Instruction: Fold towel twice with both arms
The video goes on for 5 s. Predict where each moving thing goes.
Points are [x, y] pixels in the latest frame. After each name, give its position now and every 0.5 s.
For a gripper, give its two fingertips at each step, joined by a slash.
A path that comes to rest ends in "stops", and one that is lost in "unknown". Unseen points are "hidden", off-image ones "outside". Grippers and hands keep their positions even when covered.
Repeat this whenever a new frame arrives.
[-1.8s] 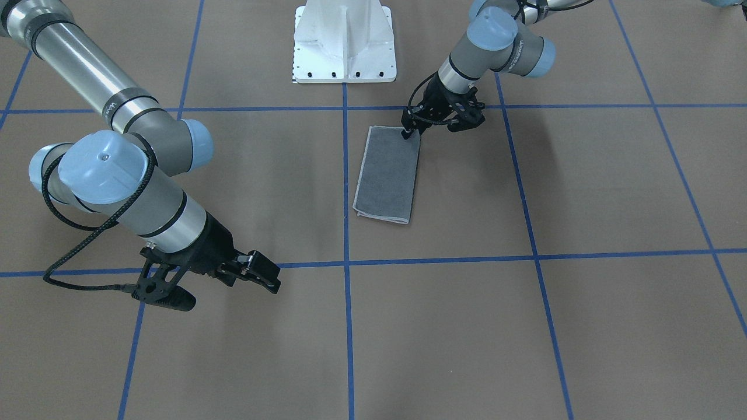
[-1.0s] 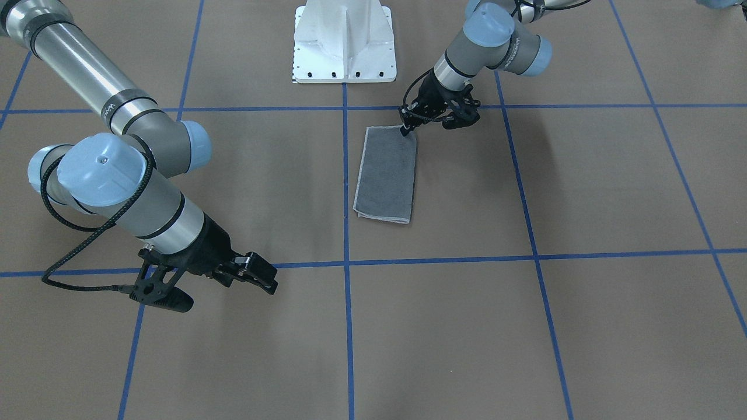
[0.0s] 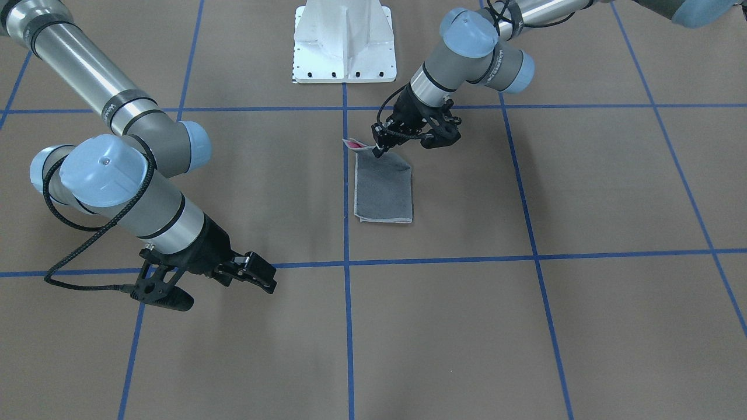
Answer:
gray towel with pink underside: [382, 184] [383, 194] [385, 205] [386, 214] [383, 224] [380, 233] [378, 239] [377, 241] stops
robot's left gripper: [377, 156]/[376, 156] [386, 179]/[385, 179] [391, 185]/[391, 185] [385, 202]/[384, 202] [384, 217]/[384, 217] [375, 232]/[375, 232] [374, 241]/[373, 242] [371, 252]/[370, 252] [378, 248]/[360, 260] [385, 247]/[357, 266] [376, 258]/[348, 277]

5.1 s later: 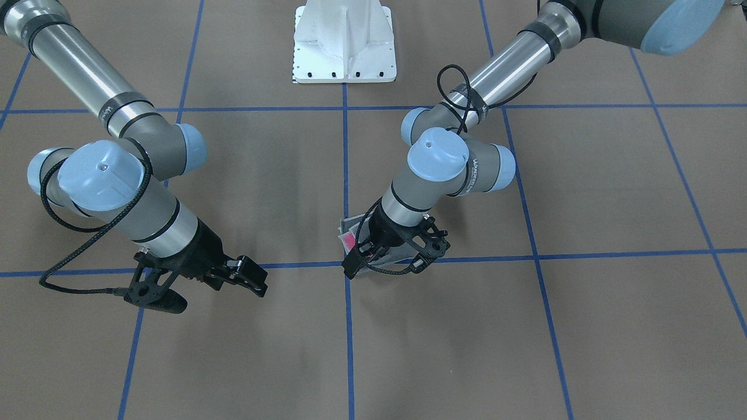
robot's left gripper: [376, 259]/[347, 280] [376, 270]/[347, 291] [380, 276]/[351, 297] [374, 277]/[344, 298] [361, 277]/[330, 297] [372, 287]/[337, 310] [450, 304]/[405, 328] [598, 313]/[536, 324] [723, 294]/[656, 294] outside/[705, 265] outside/[724, 246]
robot's right gripper: [263, 294]/[222, 289] [260, 296]/[219, 290] [257, 297]/[217, 291] [254, 299]/[213, 293] [240, 305]/[199, 299] [174, 320]/[129, 313] [49, 328]/outside outside outside outside outside

